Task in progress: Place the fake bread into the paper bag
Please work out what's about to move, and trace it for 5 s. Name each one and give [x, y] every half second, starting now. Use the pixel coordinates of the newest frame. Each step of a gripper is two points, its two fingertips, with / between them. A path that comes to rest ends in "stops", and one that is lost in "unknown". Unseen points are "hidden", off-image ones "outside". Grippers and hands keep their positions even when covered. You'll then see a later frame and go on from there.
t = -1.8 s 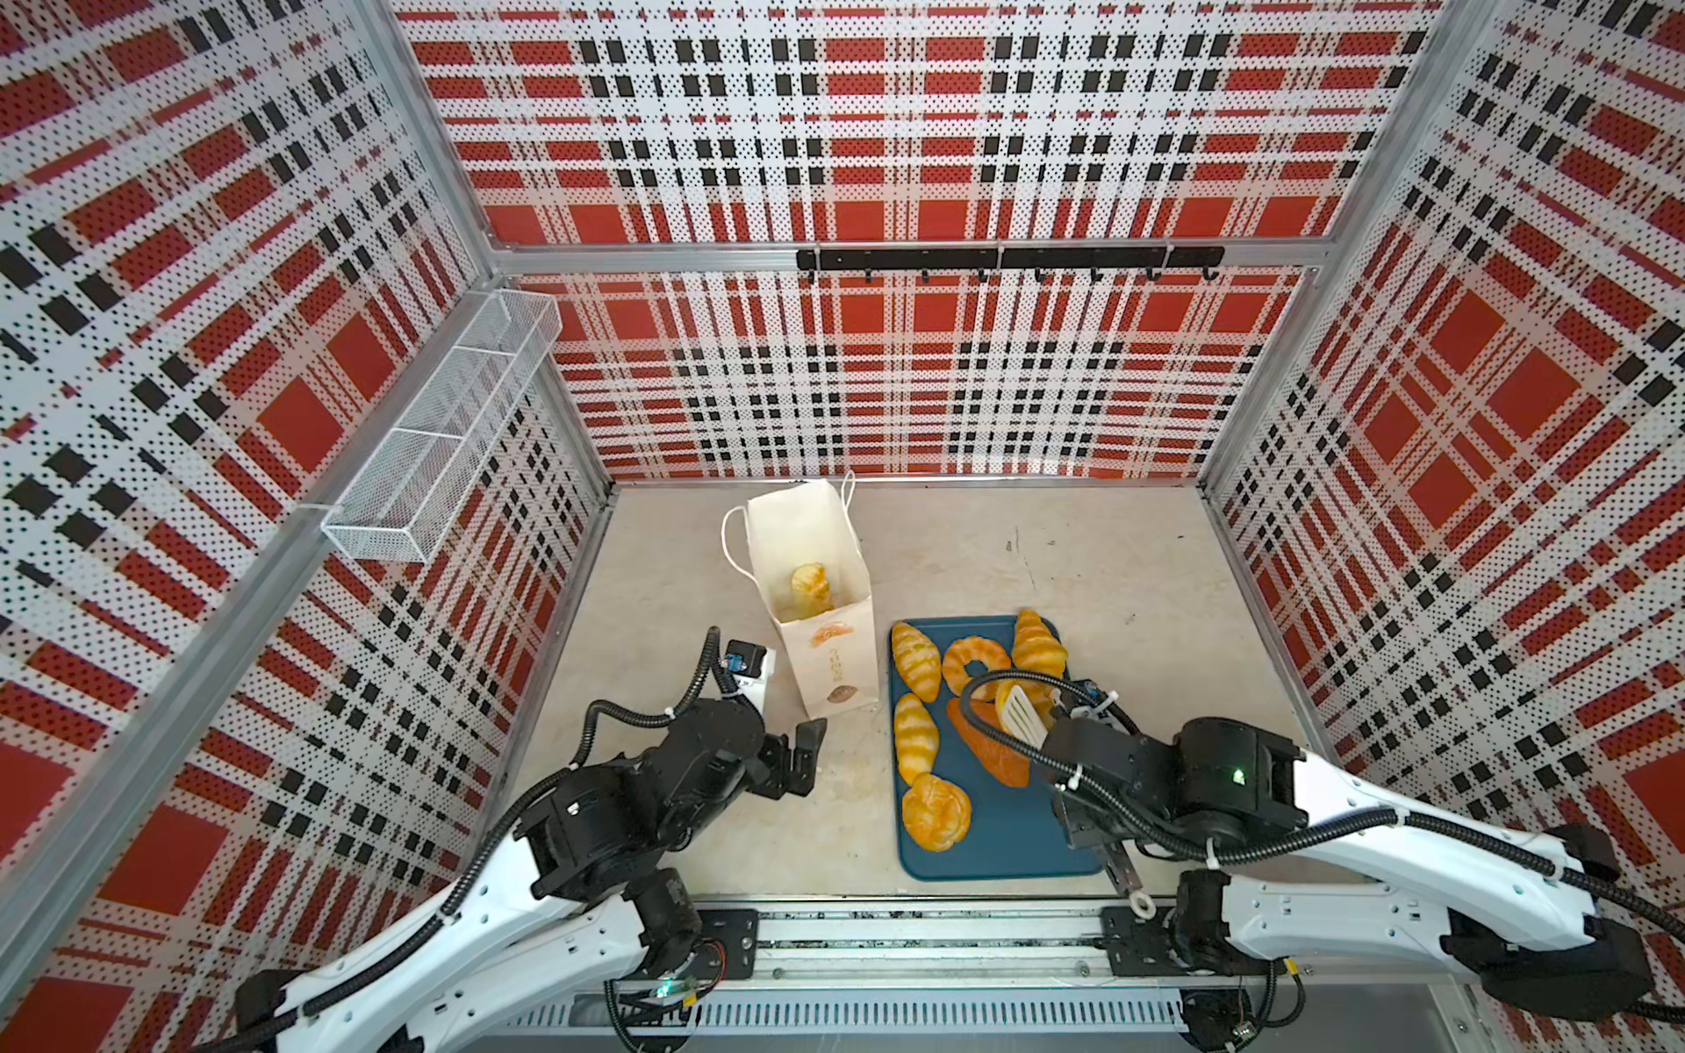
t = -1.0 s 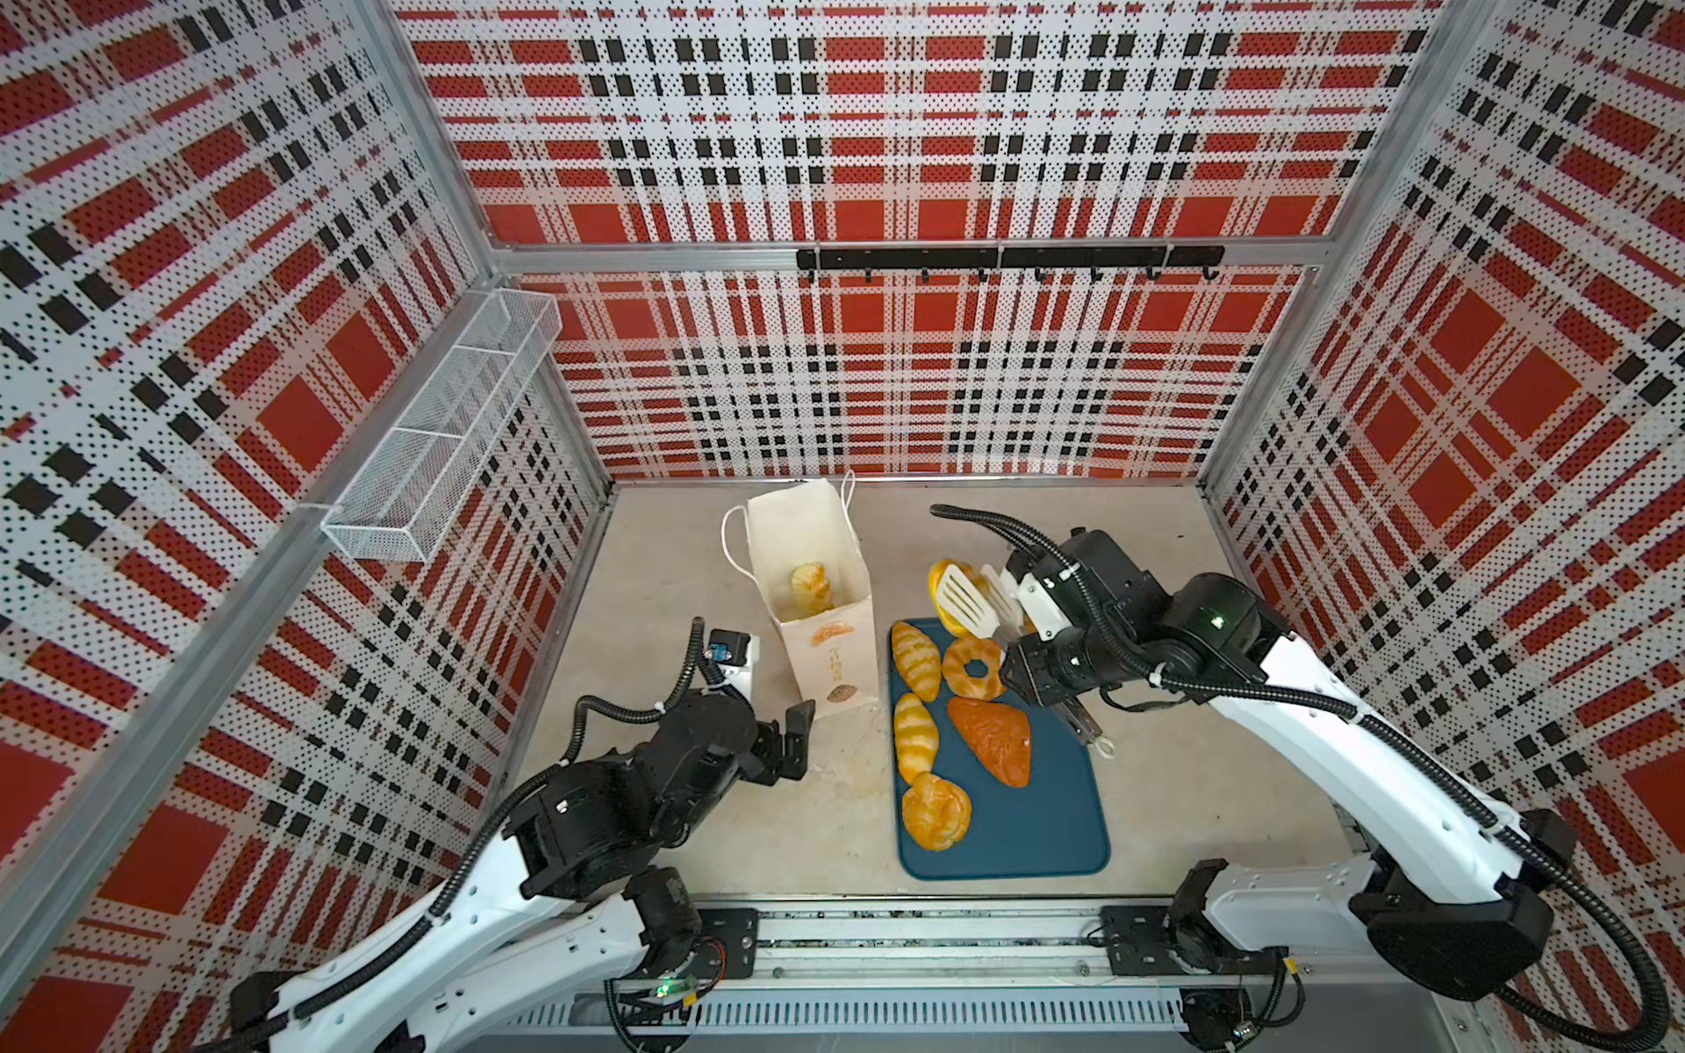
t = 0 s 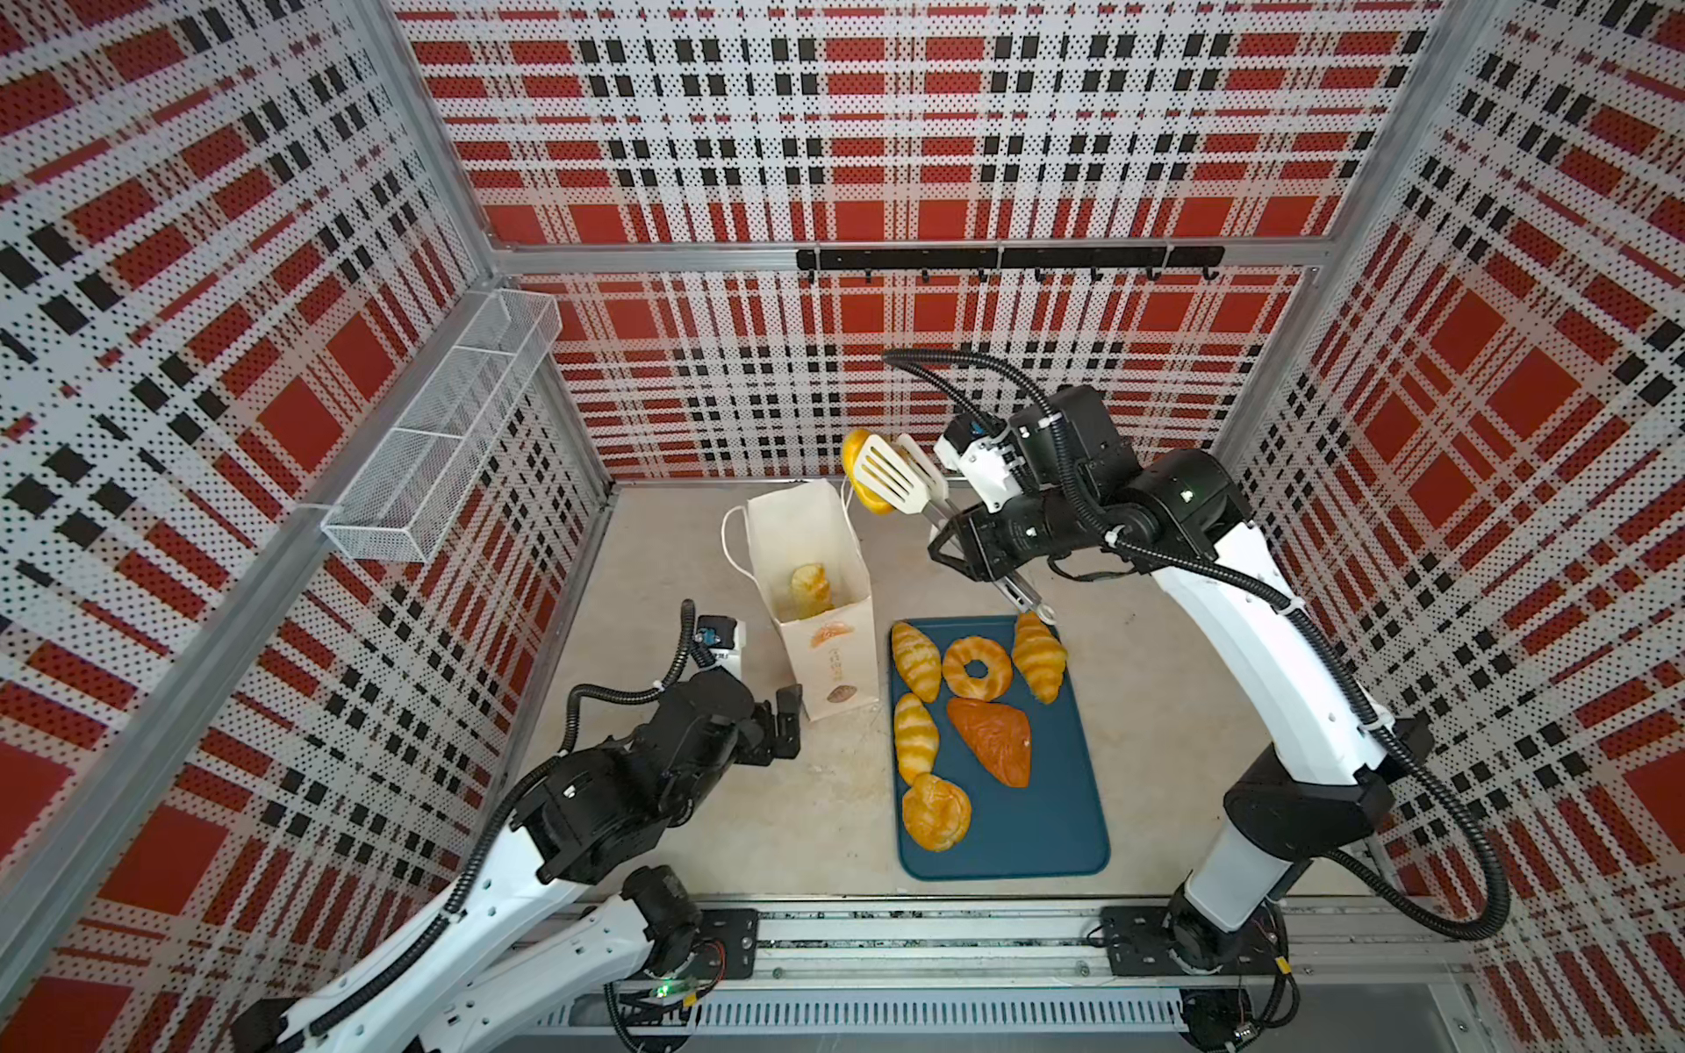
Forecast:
small yellow bread: [869, 469] [828, 506] [815, 546] [819, 571] hidden hidden hidden hidden hidden hidden hidden
left gripper: [800, 684]/[779, 692] [797, 684]/[774, 690] [794, 687]/[771, 692] [795, 692]/[772, 697] [798, 697]/[774, 704] [798, 703]/[774, 713] [801, 709]/[779, 720] [806, 719]/[784, 729] [820, 739]/[798, 750] [848, 784]/[824, 797] [863, 822]/[835, 833]
right gripper: [861, 448]/[900, 440] [816, 489]/[853, 477] [796, 515]/[842, 498] [799, 526]/[856, 502] [821, 529]/[879, 503] [858, 529]/[916, 511] [898, 603]/[956, 586] [926, 683]/[984, 667] [932, 761]/[994, 743] [939, 797]/[1000, 767] [932, 807]/[995, 774]

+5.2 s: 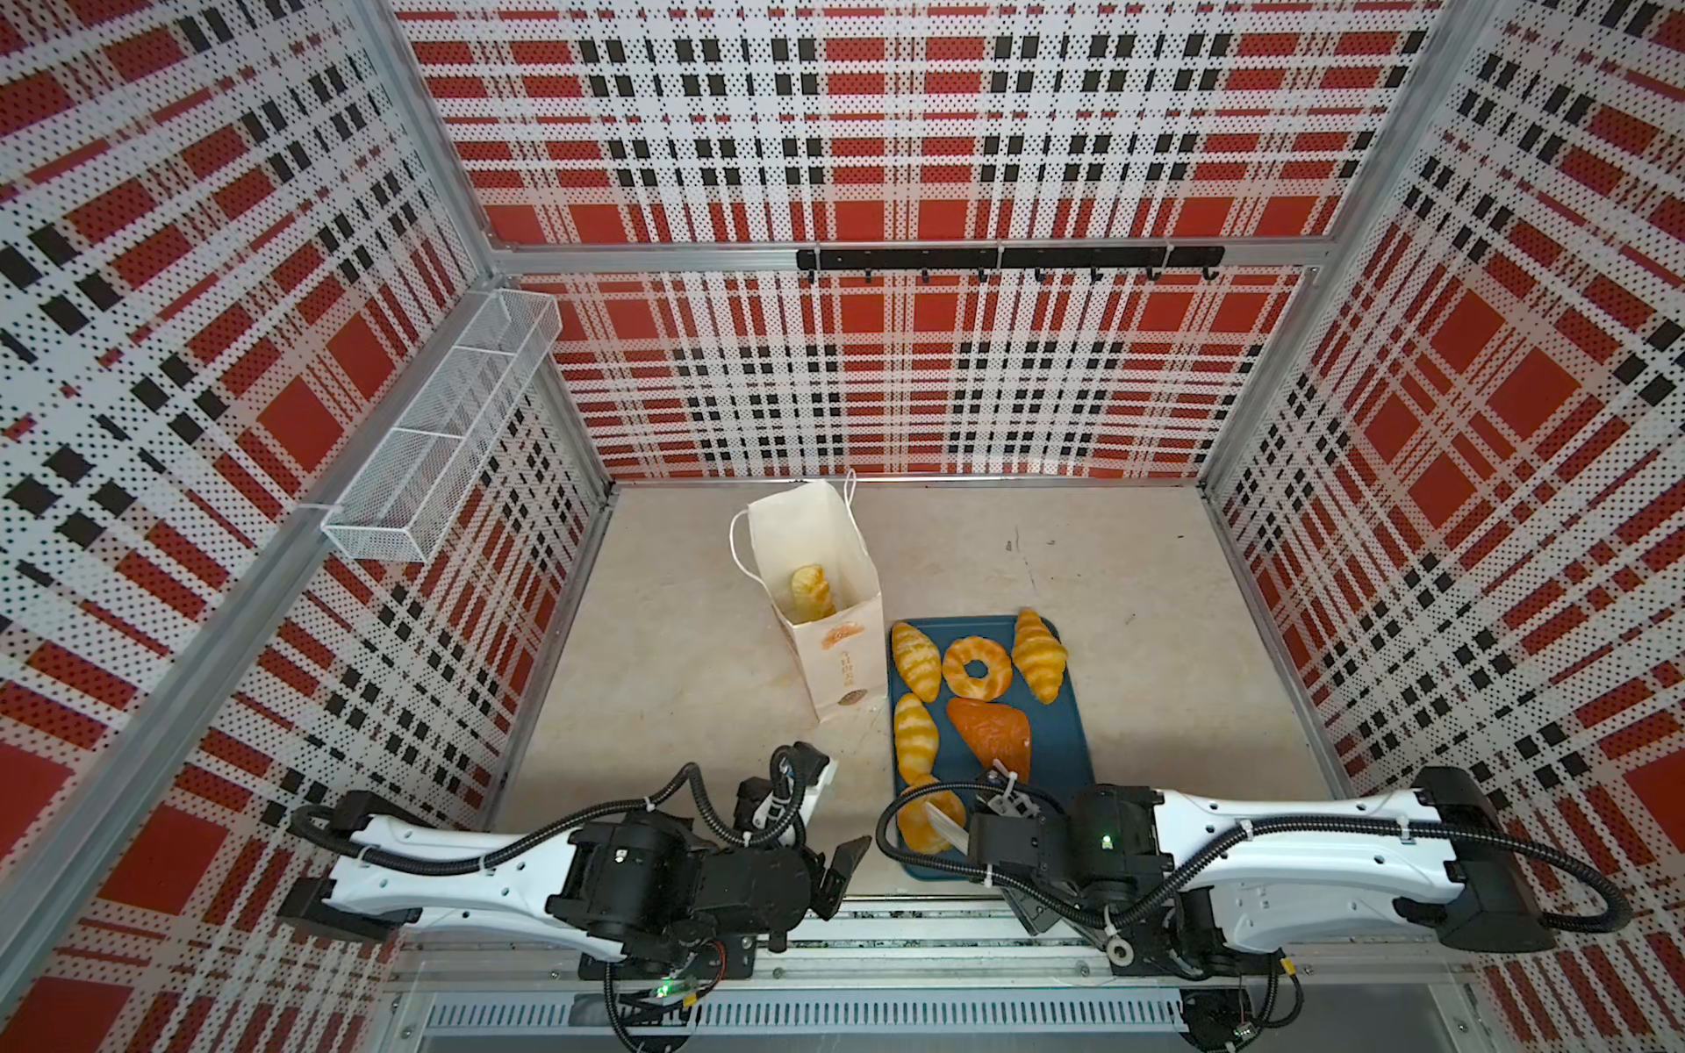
round golden bun: [932, 816] [932, 816] [932, 811] [932, 809] [932, 808] [938, 808] [952, 792] [949, 729] [937, 653] [890, 570] [833, 546]
left gripper: [869, 837]/[840, 848] [861, 832]/[835, 842] [858, 832]/[832, 842] [858, 832]/[832, 842] [858, 828]/[832, 838] [854, 814]/[828, 824] [853, 803]/[825, 813] [850, 765]/[822, 773] [847, 721]/[818, 726] [840, 685]/[808, 685] [826, 665]/[795, 663]
right gripper: [929, 811]/[993, 777] [911, 824]/[979, 782] [906, 837]/[969, 787] [910, 839]/[960, 785] [913, 840]/[956, 782] [916, 836]/[958, 784] [933, 801]/[977, 770] [932, 727]/[980, 707] [921, 646]/[971, 630] [871, 566]/[921, 545] [812, 534]/[864, 512]

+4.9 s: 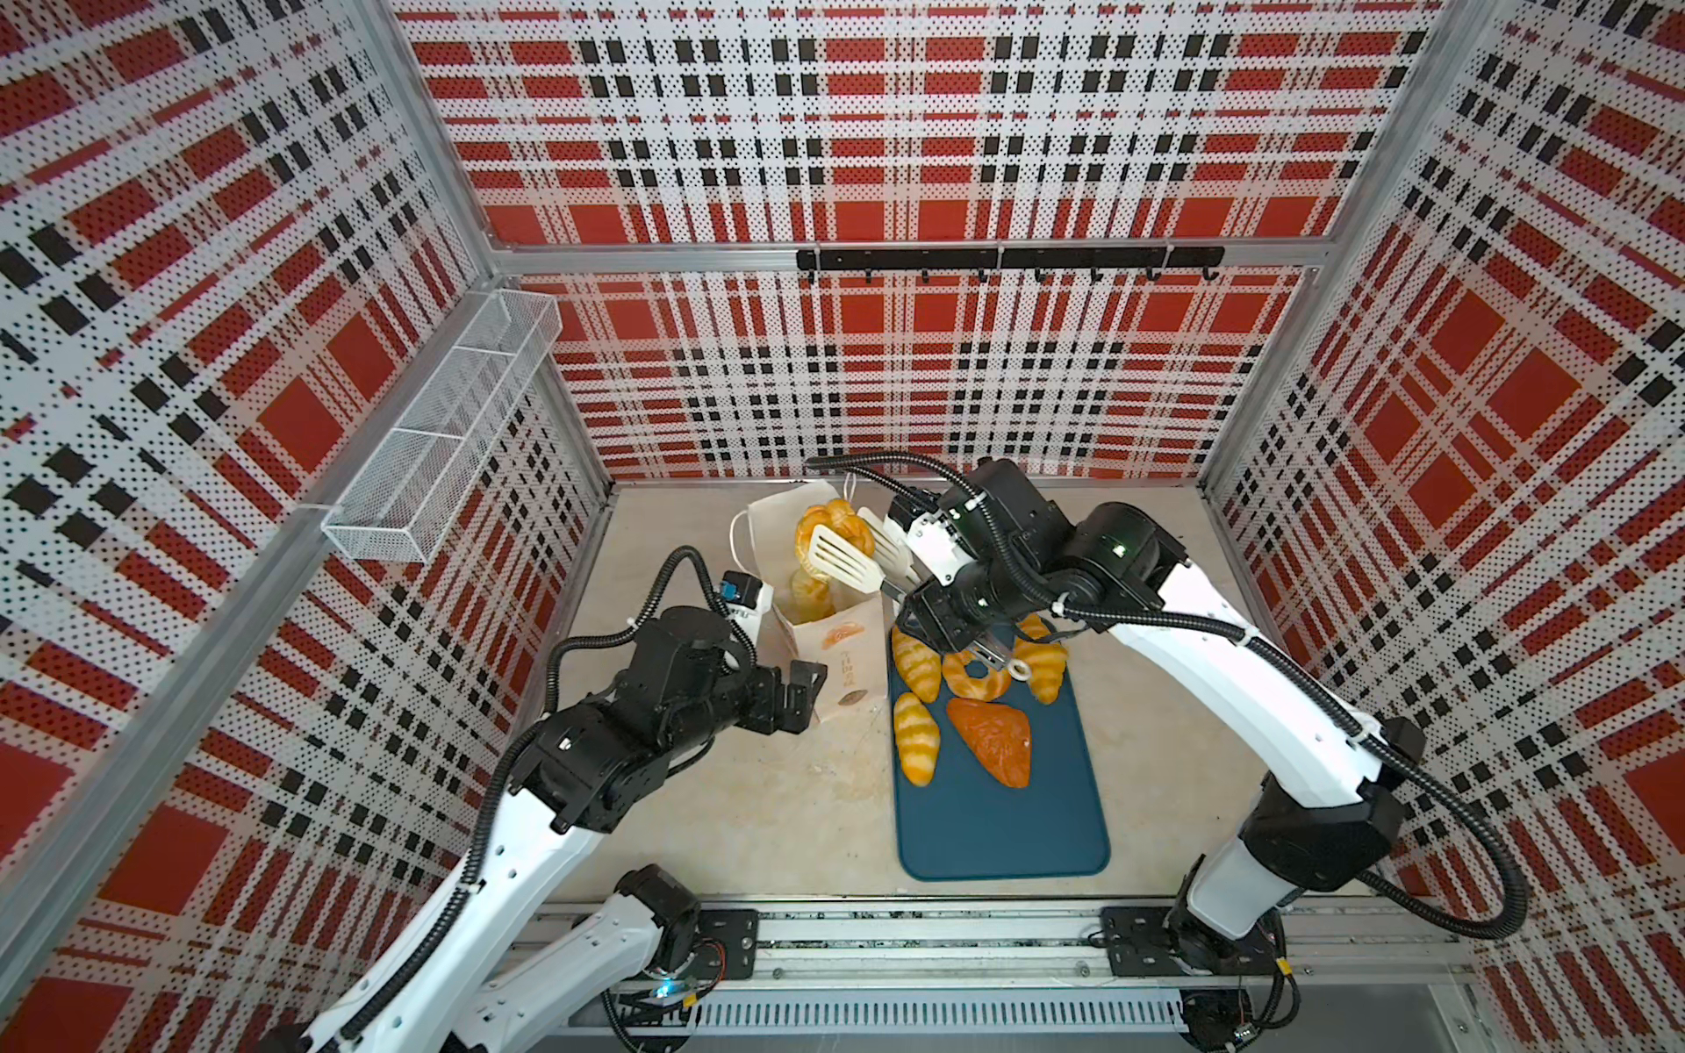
round golden bun: [835, 540] [825, 591] hidden hidden hidden hidden hidden hidden hidden hidden hidden
left gripper: [827, 666]/[795, 663] [824, 661]/[793, 659] [824, 676]/[791, 675] [833, 712]/[800, 715] [852, 752]/[822, 757] [873, 775]/[847, 777] [875, 778]/[851, 779] [873, 775]/[847, 777] [869, 776]/[845, 777] [865, 767]/[840, 770] [861, 756]/[834, 761]
right gripper: [814, 534]/[864, 513] [800, 530]/[866, 502] [834, 542]/[902, 515] [898, 592]/[961, 566] [961, 675]/[1012, 649] [974, 727]/[1027, 705] [963, 747]/[1016, 724] [962, 746]/[1011, 724] [959, 741]/[1002, 722] [967, 729]/[1007, 712] [977, 717]/[1014, 700]

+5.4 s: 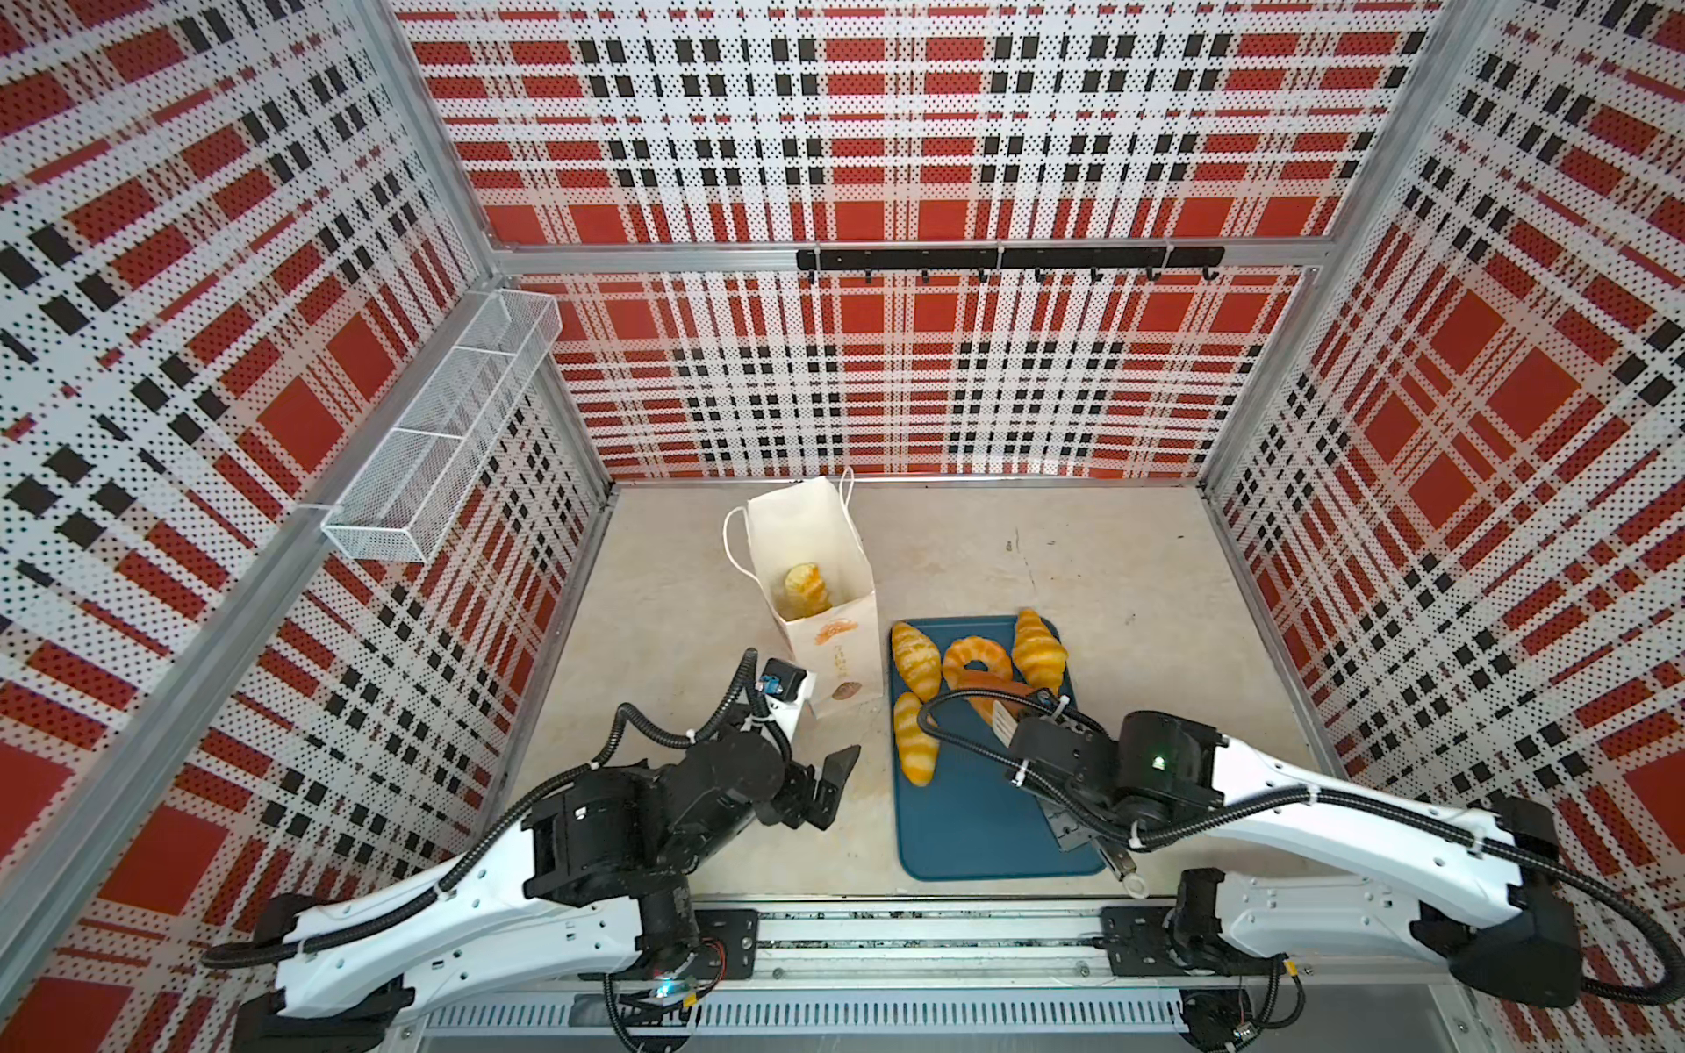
orange-brown triangular pastry: [993, 700] [988, 668] [958, 613] [883, 569] [810, 533] [790, 513] [795, 519] hidden hidden hidden hidden
left gripper: [858, 748]/[829, 756] [858, 716]/[827, 731] [842, 671]/[811, 682] [815, 634]/[780, 638] [778, 611]/[741, 611] [774, 613]/[734, 613] [779, 619]/[734, 619] [774, 621]/[727, 626] [768, 649]/[718, 659] [779, 681]/[727, 689] [807, 721]/[763, 727]
right gripper: [985, 708]/[1019, 692] [982, 681]/[1014, 665] [953, 627]/[987, 613] [887, 583]/[920, 566] [819, 543]/[859, 530] [792, 519]/[835, 505] [795, 521]/[840, 505] [785, 524]/[852, 508] [845, 552]/[914, 536] [884, 600]/[950, 578] [907, 661]/[977, 635]

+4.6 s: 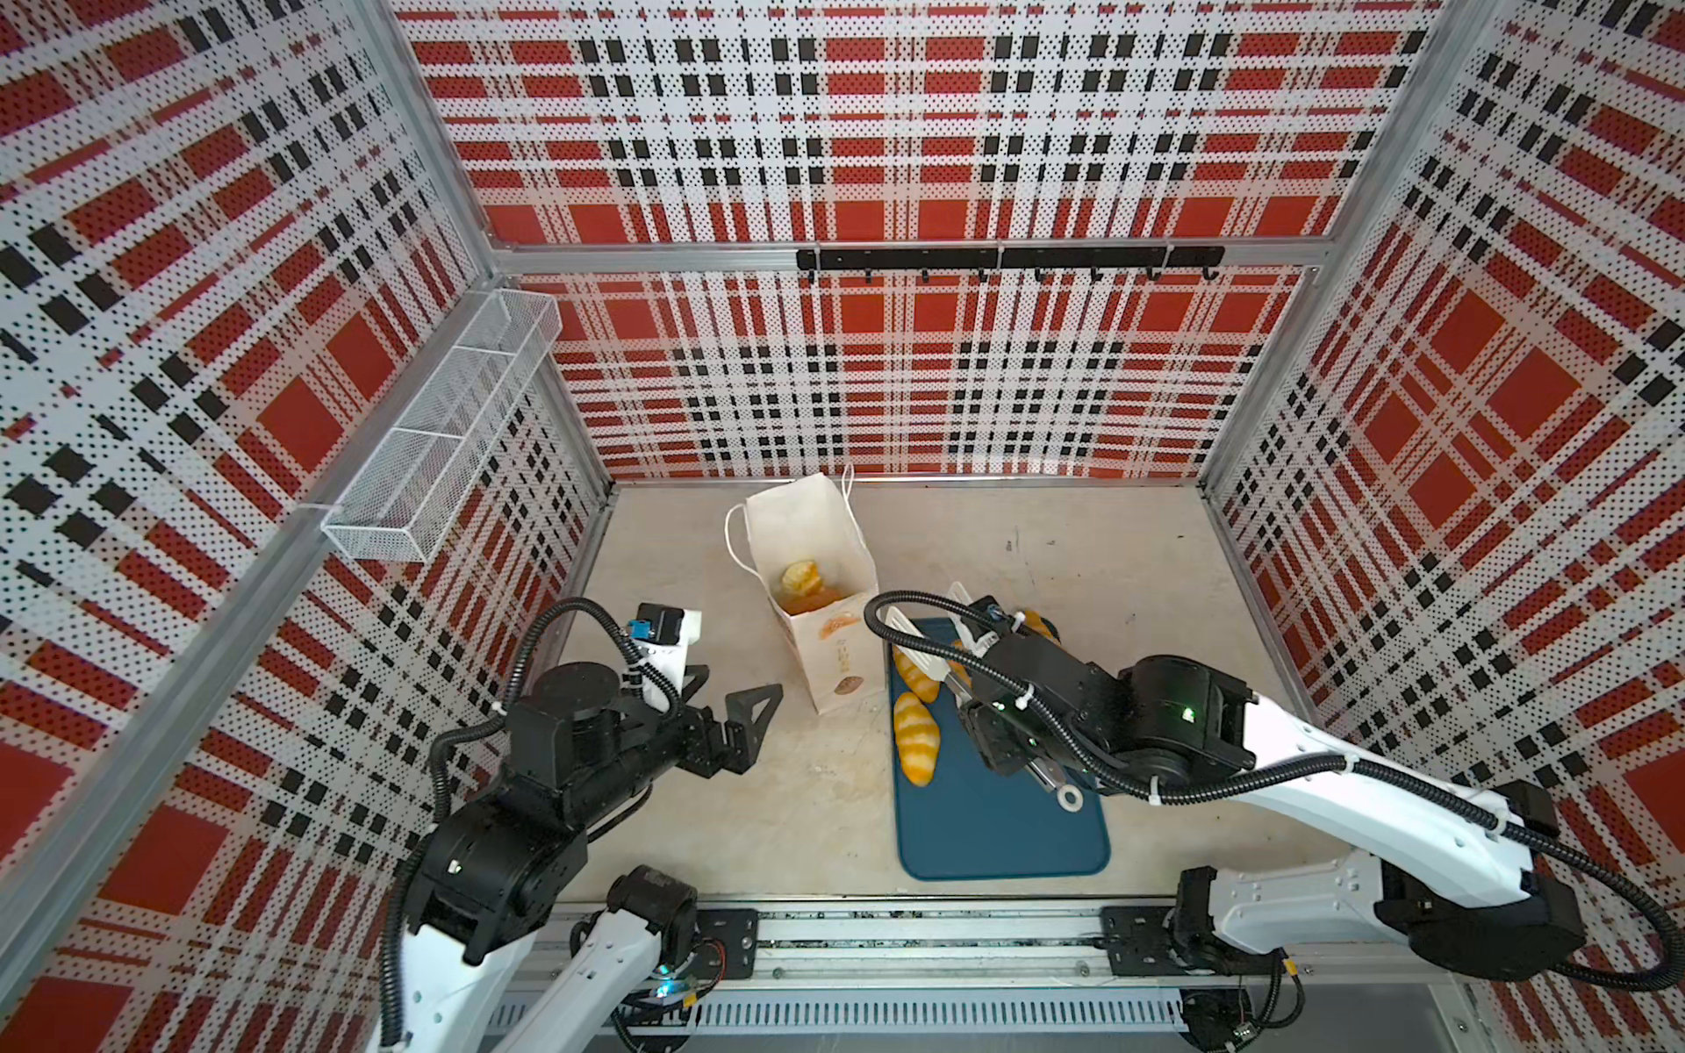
left gripper: [782, 687]/[729, 695] [814, 729]/[771, 734] [827, 753]/[791, 758] [829, 760]/[795, 766] stops
right gripper: [890, 611]/[956, 587] [911, 674]/[982, 648] [915, 716]/[976, 686] [904, 748]/[964, 724] [907, 756]/[966, 733] [926, 748]/[986, 727] [916, 753]/[979, 729] [911, 737]/[966, 716] stops

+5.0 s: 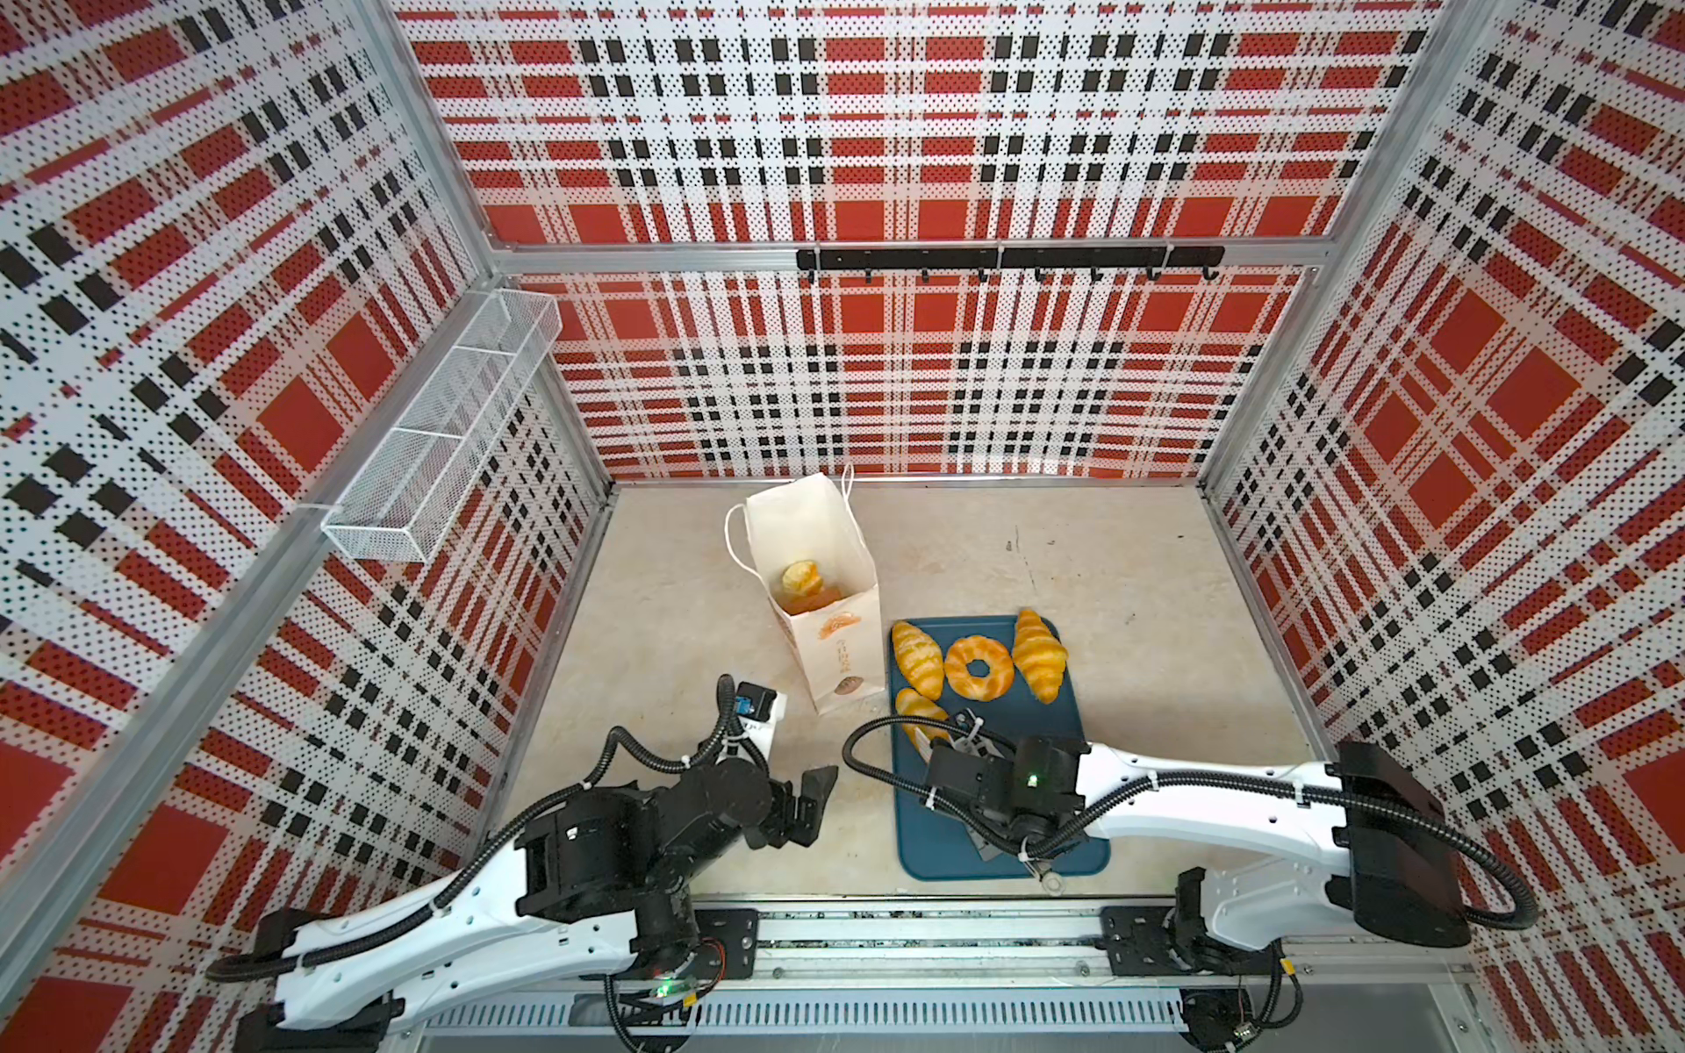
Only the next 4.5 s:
striped yellow bread roll: [927, 724] [927, 724] [923, 725] [930, 724] [941, 713] [939, 688] [917, 647] [870, 598] [829, 554] [816, 540]
left gripper: [837, 766]/[806, 771] [835, 769]/[803, 771] [829, 763]/[797, 769] [827, 762]/[794, 768] [826, 756]/[792, 764] [822, 742]/[789, 750] [815, 713]/[785, 722] [808, 691]/[778, 694] [803, 671]/[771, 667] [803, 658]/[771, 653]
right gripper: [916, 734]/[964, 713] [914, 729]/[956, 711] [907, 729]/[944, 709] [916, 728]/[952, 710] [931, 722]/[965, 704] [931, 699]/[965, 682] [910, 656]/[944, 643] [867, 611]/[899, 594] [829, 566]/[861, 549] [819, 537]/[853, 524]

